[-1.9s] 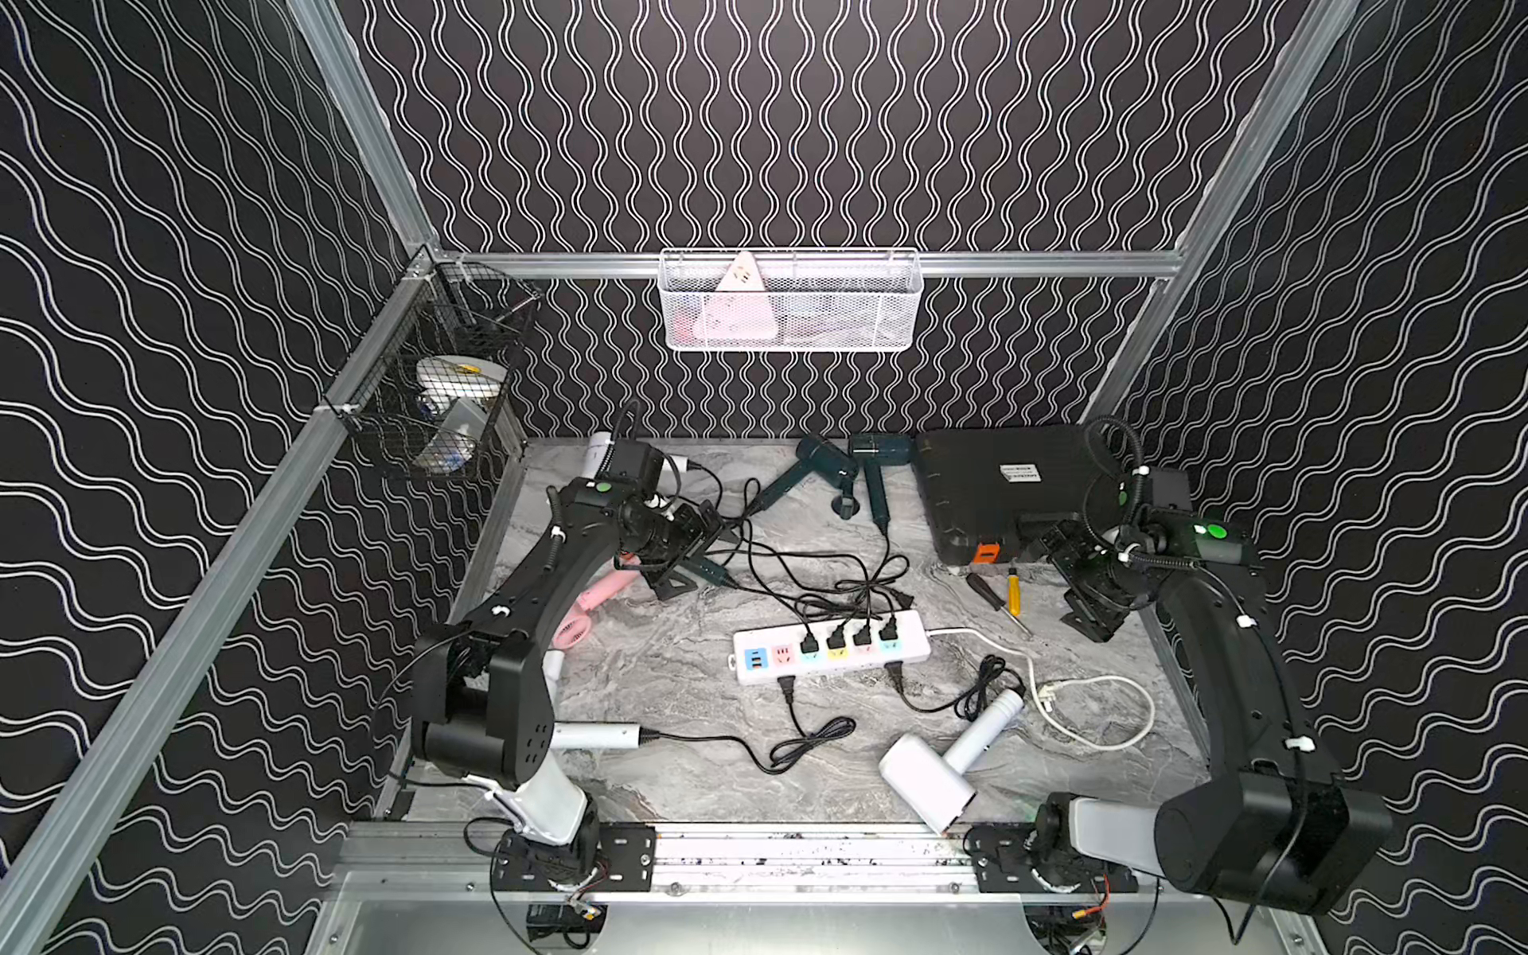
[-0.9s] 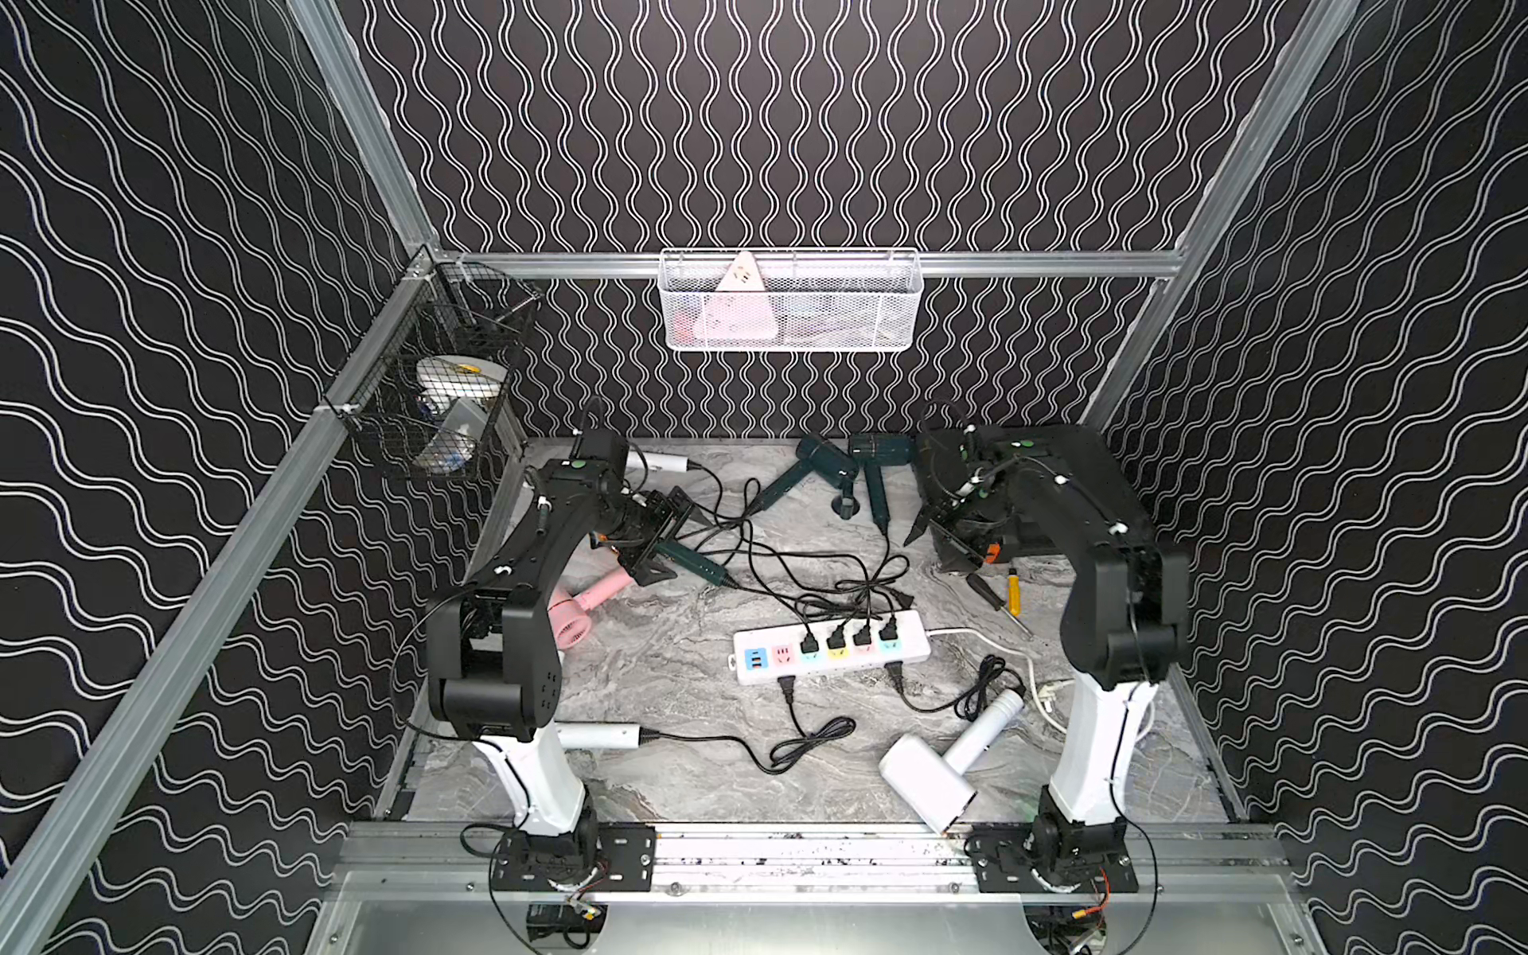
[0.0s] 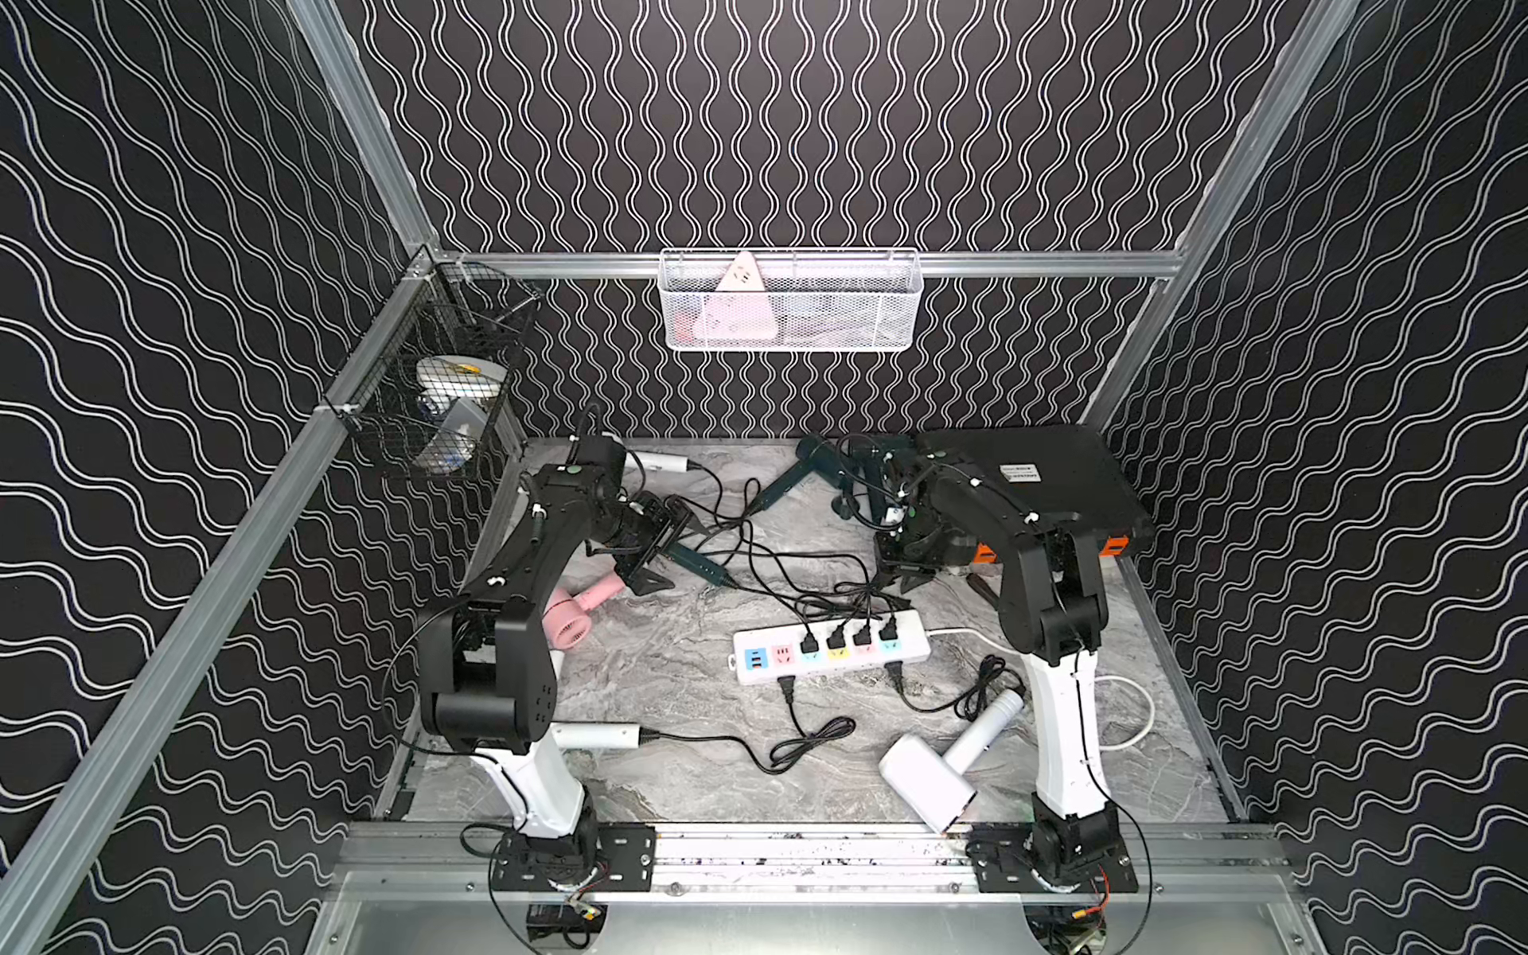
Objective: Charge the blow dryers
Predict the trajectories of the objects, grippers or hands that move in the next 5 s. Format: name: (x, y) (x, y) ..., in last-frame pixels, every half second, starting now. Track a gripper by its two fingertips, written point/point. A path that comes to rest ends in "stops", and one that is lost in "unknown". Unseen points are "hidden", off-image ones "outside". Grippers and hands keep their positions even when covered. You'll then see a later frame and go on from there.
black power plug: (874, 592) (874, 592) (874, 592) (874, 592) (887, 567) (898, 524) (833, 517) (772, 562) (754, 606) (751, 617) (750, 620)
robot's left gripper: (673, 583)/(709, 533) (672, 582)/(707, 533) (672, 583)/(708, 534) (670, 583)/(708, 535) (669, 583)/(707, 535) (666, 579)/(705, 532) (670, 594)/(712, 553) (703, 628)/(748, 615) (712, 662)/(739, 662) (739, 668)/(758, 665) (742, 649)/(751, 645)
robot's right gripper: (879, 589)/(902, 590) (886, 578)/(909, 578) (883, 598)/(906, 595) (881, 593)/(907, 589) (894, 580)/(899, 579) (916, 526)/(922, 526) (828, 506)/(833, 509) (756, 560)/(762, 563) (744, 603)/(750, 605) stops

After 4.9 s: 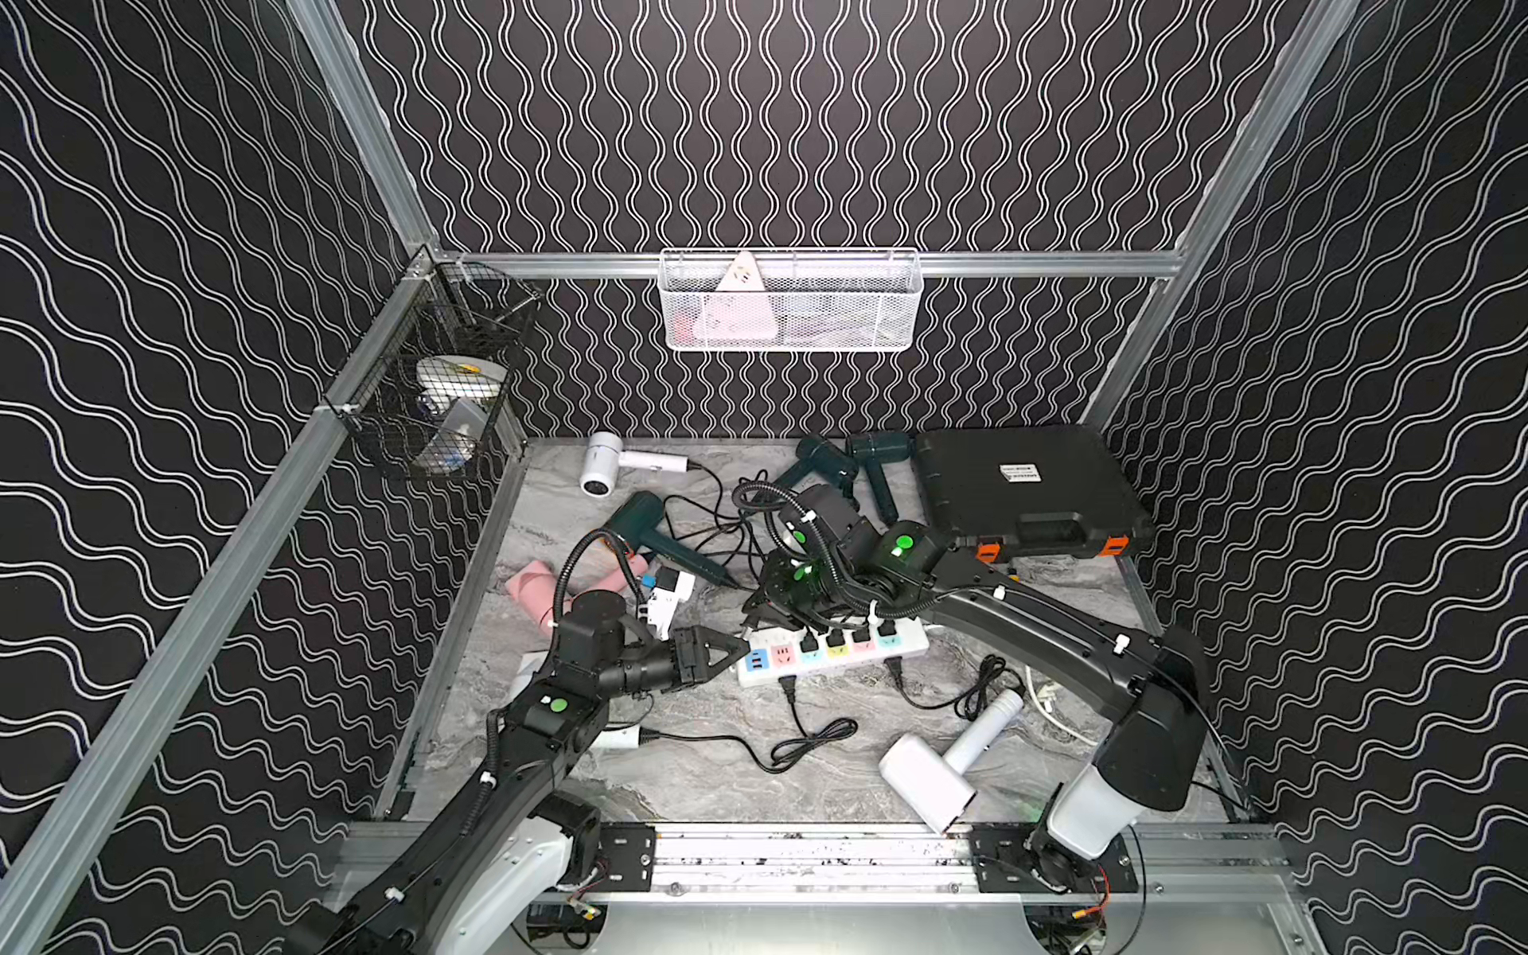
black power plug: (750, 621) (750, 618) (762, 594) (768, 577) (764, 583) (759, 587) (757, 587) (755, 587) (761, 587) (774, 618) hidden
robot's left gripper: (739, 651)/(749, 647) (748, 644)/(751, 642) (755, 634)/(756, 633) (763, 616)/(763, 615) (763, 616)/(763, 615) (764, 617)/(763, 616) (763, 616)/(763, 616) (764, 618)/(763, 617) (763, 626)/(761, 615) (675, 623)/(719, 601) (652, 623)/(699, 597)
robot's right gripper: (745, 610)/(750, 614) (741, 616)/(747, 619) (756, 589)/(795, 609) (764, 572)/(786, 588) (759, 582)/(769, 592) (756, 592)/(758, 593) (750, 587)/(757, 594) (749, 585)/(755, 592) (754, 589)/(756, 591) (771, 605)/(777, 606) (773, 620)/(780, 618)

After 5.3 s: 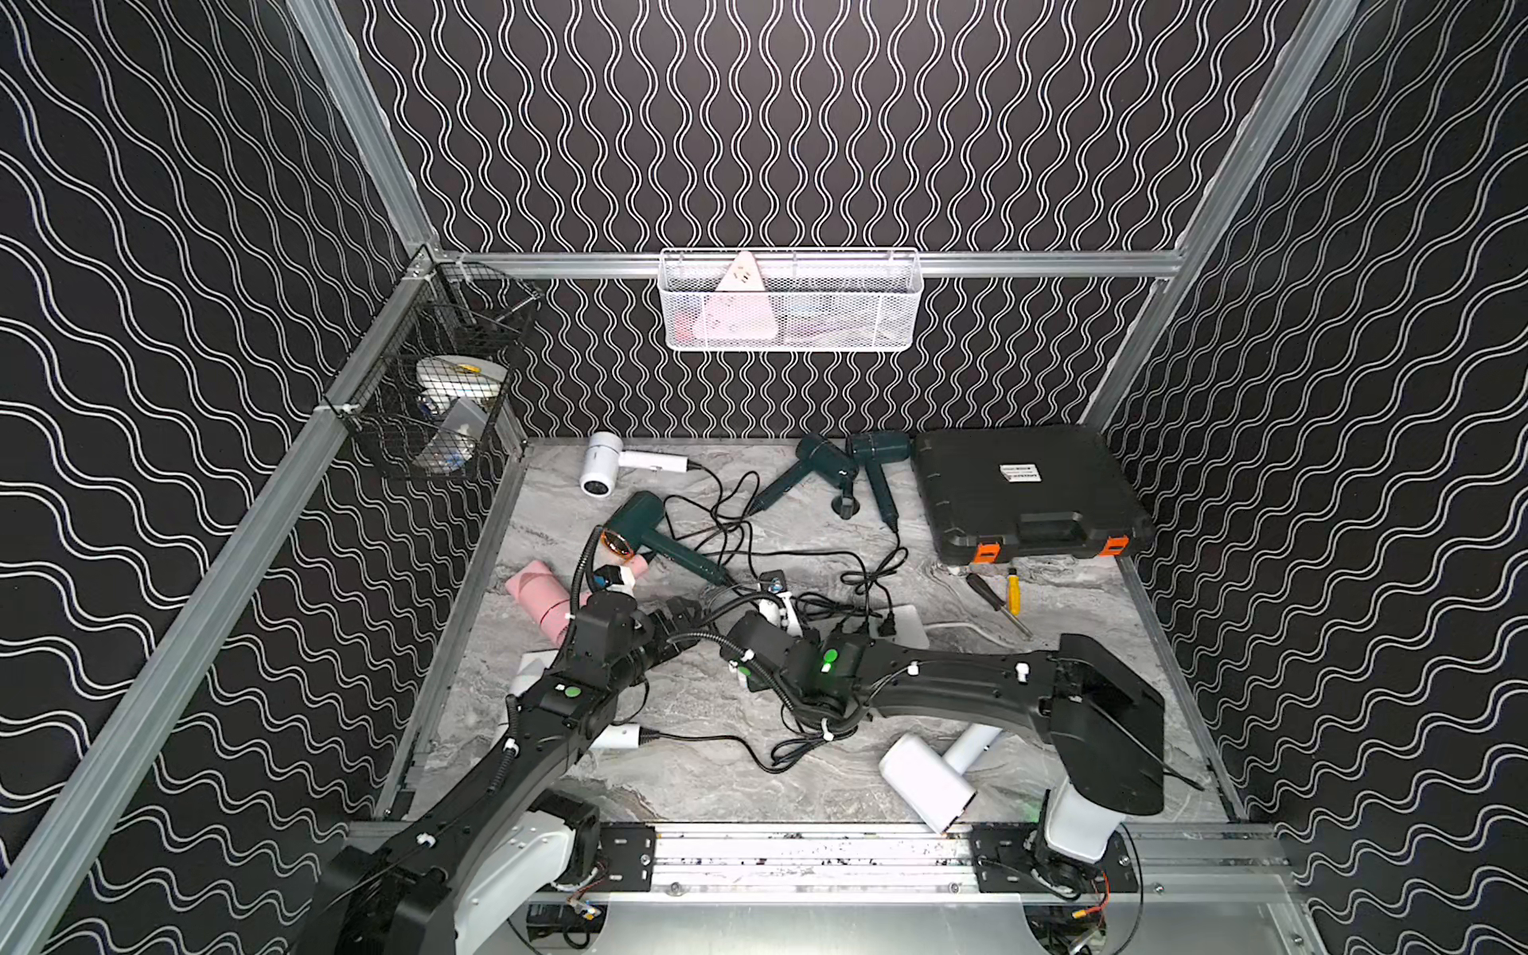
robot's right gripper: (765, 637)/(772, 636) (775, 633)/(782, 632) (776, 628)/(783, 628) (783, 628)/(790, 627) (781, 630)/(788, 629) (776, 632)/(783, 631) (778, 638)/(785, 637) (783, 662)/(790, 660) (785, 665)/(792, 664) (779, 649)/(788, 648) (750, 646)/(783, 638)

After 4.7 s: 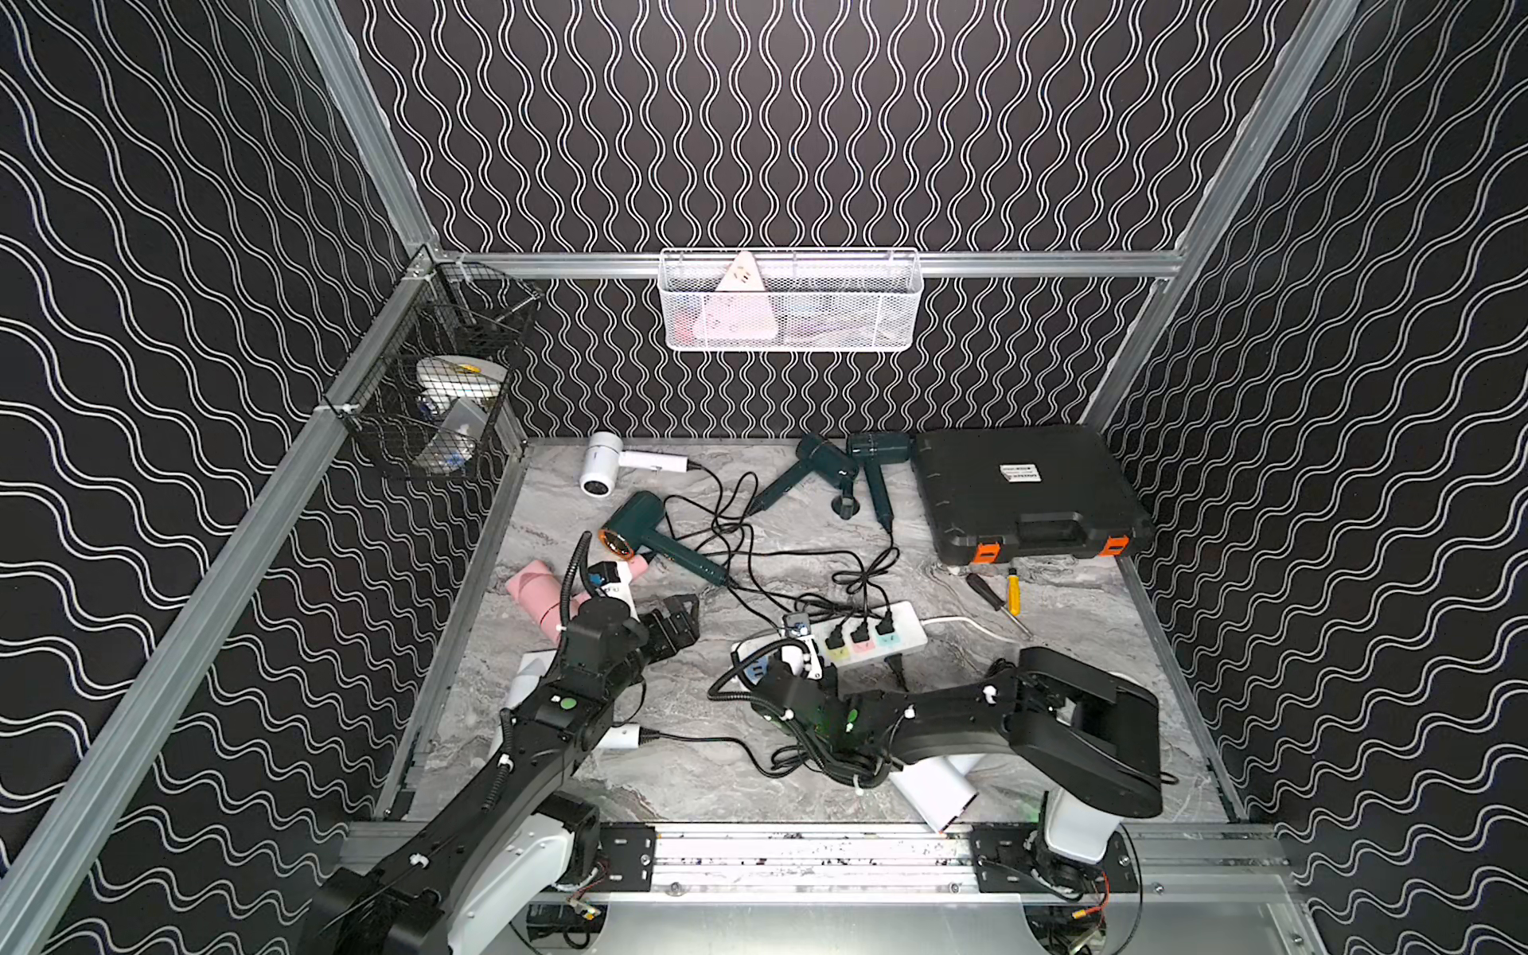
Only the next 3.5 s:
robot's left gripper: (648, 618)/(696, 599) (652, 617)/(699, 599) (642, 605)/(691, 590) (610, 603)/(667, 583) (581, 606)/(642, 597) (584, 594)/(642, 588) (611, 569)/(667, 573) (613, 570)/(669, 574)
robot's right gripper: (771, 658)/(794, 654) (741, 646)/(789, 634) (821, 615)/(884, 600) (932, 578)/(996, 583) (1005, 592)/(1066, 613) (1032, 587)/(1086, 618) (992, 562)/(1045, 577) (983, 566)/(1037, 577)

